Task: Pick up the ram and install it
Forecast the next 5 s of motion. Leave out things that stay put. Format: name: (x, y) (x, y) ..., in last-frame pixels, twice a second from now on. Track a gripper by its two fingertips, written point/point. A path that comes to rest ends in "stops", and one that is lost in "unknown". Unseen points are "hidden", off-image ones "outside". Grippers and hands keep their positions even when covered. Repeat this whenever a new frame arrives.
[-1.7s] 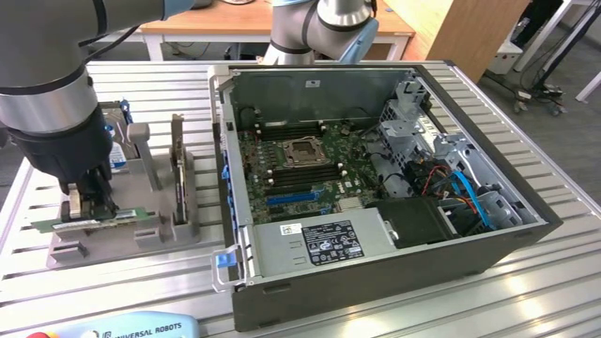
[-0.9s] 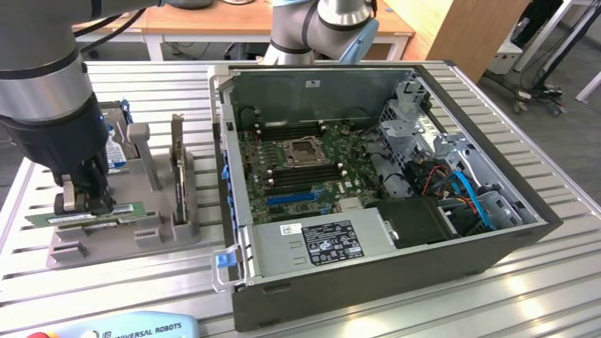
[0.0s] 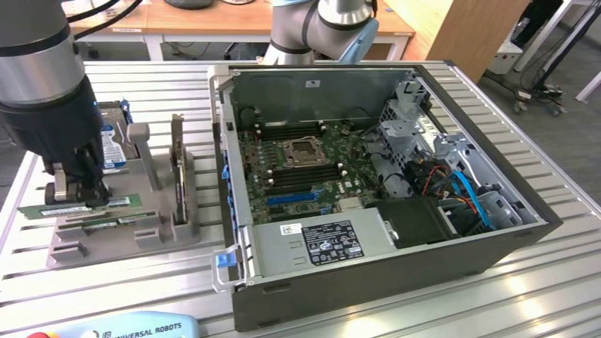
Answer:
green RAM stick: (80, 207) (76, 202) (73, 197) (70, 192) (66, 187) (63, 182) (59, 177) (56, 172) (52, 166) (49, 160) (47, 155)
gripper: (99, 201)/(99, 202) (96, 196)/(96, 197) (93, 191)/(93, 192) (91, 187)/(90, 188) (88, 182)/(88, 183) (85, 177)/(85, 178) (82, 171)/(82, 172) (79, 166)/(79, 167) (76, 160)/(75, 161) (73, 155)/(72, 156) (70, 150)/(69, 151)

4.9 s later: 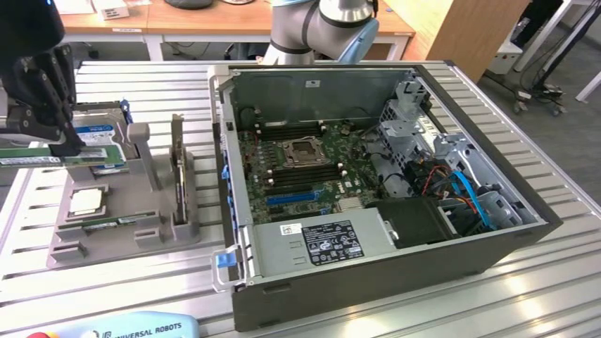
green RAM stick: (47, 156) (45, 152) (44, 150) (44, 150) (45, 150) (51, 150) (59, 150) (68, 149) (76, 148) (85, 147) (96, 146)
gripper: (70, 151)/(70, 152) (68, 146)/(67, 147) (67, 144)/(66, 145) (66, 144)/(66, 145) (68, 144)/(67, 145) (73, 144)/(73, 145) (80, 143)/(80, 144) (89, 143)/(89, 143) (101, 142)/(100, 143) (110, 141)/(109, 142) (119, 141)/(119, 141)

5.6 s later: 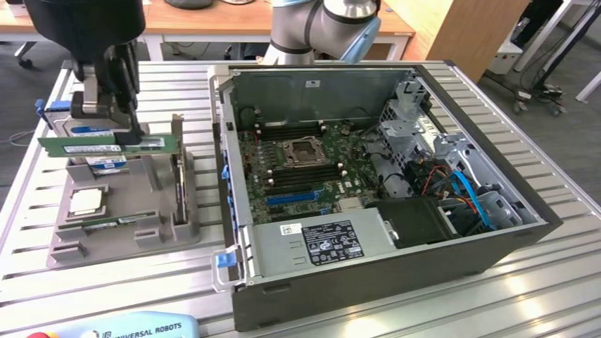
green RAM stick: (108, 146) (118, 145) (128, 144) (136, 143) (144, 142) (153, 141) (162, 140) (171, 140) (180, 139) (189, 139) (199, 138)
gripper: (131, 140)/(131, 141) (141, 139)/(140, 140) (150, 138)/(150, 139) (158, 137)/(158, 138) (164, 136)/(164, 137) (172, 136)/(172, 137) (181, 135)/(181, 136) (190, 134)/(190, 135) (199, 134)/(199, 134) (209, 133)/(209, 134) (218, 132)/(218, 133)

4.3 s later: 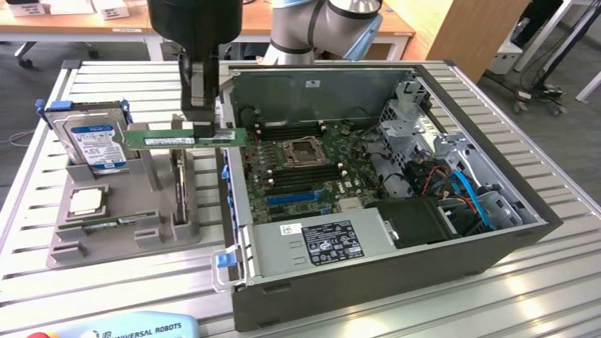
green RAM stick: (185, 139) (195, 138) (205, 137) (215, 137) (224, 136) (234, 134) (245, 133) (252, 133) (258, 132) (263, 132) (270, 131)
gripper: (205, 133)/(205, 134) (214, 133)/(214, 133) (224, 132)/(224, 133) (234, 131)/(234, 132) (243, 130)/(244, 131) (253, 130)/(253, 130) (262, 129)/(262, 130) (269, 128)/(269, 129) (274, 128)/(274, 129) (279, 127)/(279, 128) (287, 127)/(287, 128)

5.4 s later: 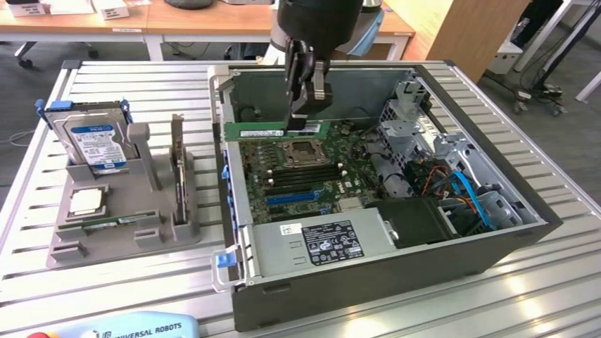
green RAM stick: (277, 131) (286, 130) (295, 129) (304, 128) (312, 128) (317, 128) (321, 128) (325, 128) stops
gripper: (293, 126)/(294, 127) (301, 126)/(301, 126) (309, 125)/(309, 126) (319, 124)/(319, 125) (327, 123)/(328, 124) (333, 123)/(333, 124) (338, 123)/(338, 123) (341, 123)/(341, 123) (342, 122)/(342, 123) (341, 120)/(341, 121) (339, 118)/(340, 118)

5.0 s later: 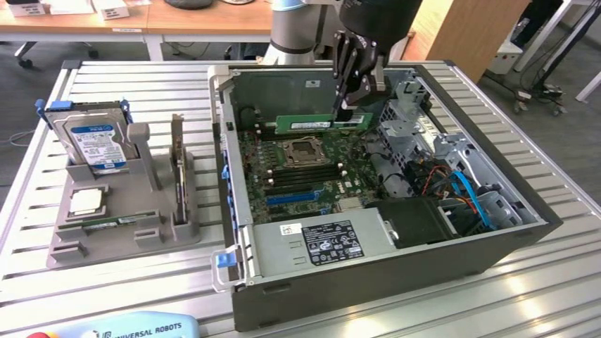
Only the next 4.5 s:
green RAM stick: (324, 123) (323, 120) (321, 117) (320, 115) stops
gripper: (339, 118)/(340, 118) (338, 115)/(338, 116) (337, 112)/(337, 113) (335, 110)/(336, 111) (334, 107)/(334, 108) (333, 106)/(333, 107) (332, 107)/(333, 107) stops

